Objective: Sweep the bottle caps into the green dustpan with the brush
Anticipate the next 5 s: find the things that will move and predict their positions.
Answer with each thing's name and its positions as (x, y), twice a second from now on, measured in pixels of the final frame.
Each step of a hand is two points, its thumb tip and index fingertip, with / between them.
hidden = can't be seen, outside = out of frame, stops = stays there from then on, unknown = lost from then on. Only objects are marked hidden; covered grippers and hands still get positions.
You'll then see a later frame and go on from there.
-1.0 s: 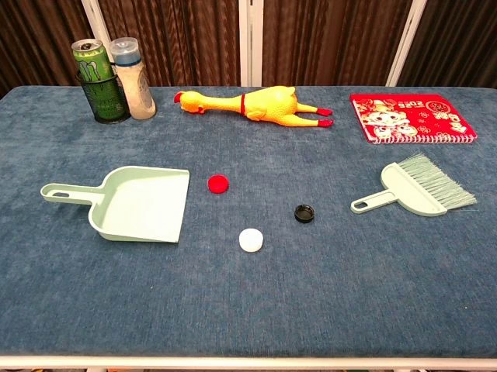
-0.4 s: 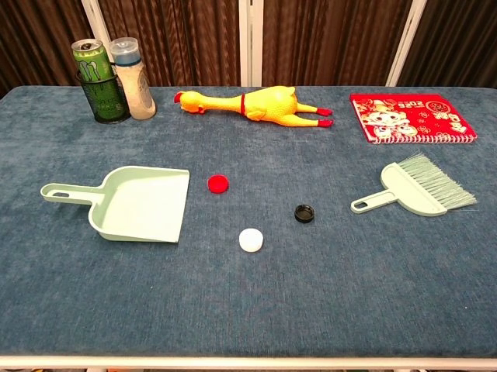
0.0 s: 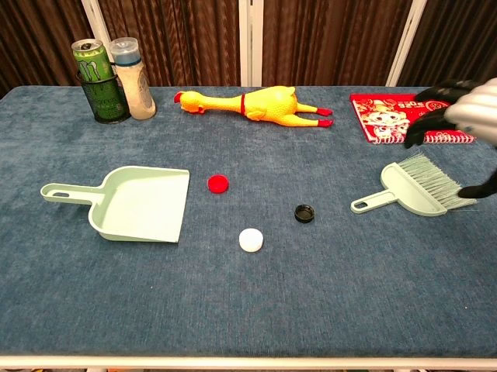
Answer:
green dustpan: (130, 203) (130, 203) (130, 203) (130, 203) (130, 203) (130, 203) (130, 203) (131, 203) (135, 202) (148, 203) (169, 204)
green hand brush: (419, 188) (419, 188) (419, 188) (420, 189) (429, 164) (447, 91) (449, 85) (449, 101) (434, 121) (373, 166) (299, 194)
red bottle cap: (218, 184) (218, 184) (218, 184) (218, 184) (218, 184) (218, 184) (218, 184) (218, 184) (218, 184) (218, 184) (236, 185)
left robot hand: outside outside outside outside outside (19, 177)/(36, 146) (53, 197)/(69, 167) (74, 207)/(87, 182) (83, 202)/(92, 185) (96, 198)/(106, 182) (118, 198)/(127, 183)
right robot hand: (461, 193)/(408, 146) (405, 197)/(369, 168) (384, 211)/(358, 190) (382, 211)/(362, 196) (392, 173)/(378, 159) (410, 84)/(399, 68) (413, 75)/(404, 58) (413, 91)/(403, 76) (399, 111)/(389, 96) (342, 157)/(331, 141) (264, 184)/(255, 167)

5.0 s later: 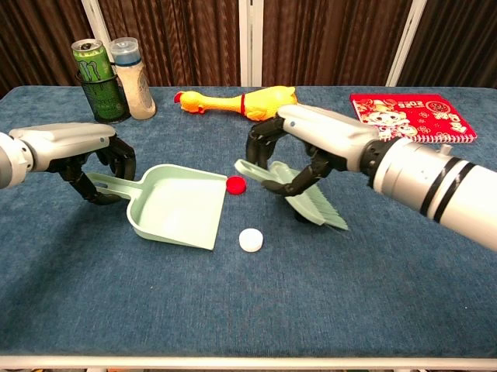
green dustpan: (169, 204) (202, 206) (230, 209) (241, 212) (238, 212) (241, 212) (252, 211) (259, 206) stops
green hand brush: (299, 194) (268, 195) (258, 195) (223, 183) (299, 196) (276, 213) (254, 184) (294, 153) (382, 153) (434, 187) (432, 201)
red bottle cap: (236, 185) hidden hidden (237, 215) (237, 215) (239, 215) (249, 212) (258, 207) stops
black bottle cap: (304, 213) hidden hidden (252, 237) (249, 239) (253, 237) (243, 228) (244, 221) stops
white bottle cap: (251, 239) (256, 239) (274, 240) (290, 247) (289, 247) (288, 246) (263, 235) (263, 229) stops
left robot hand: (118, 198)/(127, 183) (150, 198)/(160, 183) (179, 199)/(189, 183) (192, 202)/(200, 184) (190, 201)/(200, 184) (193, 203)/(202, 185) (203, 200)/(211, 183) (210, 192)/(223, 167) (178, 162)/(198, 123) (84, 119)/(104, 76) (16, 109)/(36, 64)
right robot hand: (264, 184)/(255, 167) (231, 181)/(223, 165) (221, 181)/(214, 164) (192, 167)/(186, 151) (266, 176)/(257, 158) (248, 191)/(241, 172) (227, 156)/(224, 139) (268, 126)/(266, 109) (350, 138)/(343, 124) (412, 177)/(396, 153) (440, 173)/(417, 129)

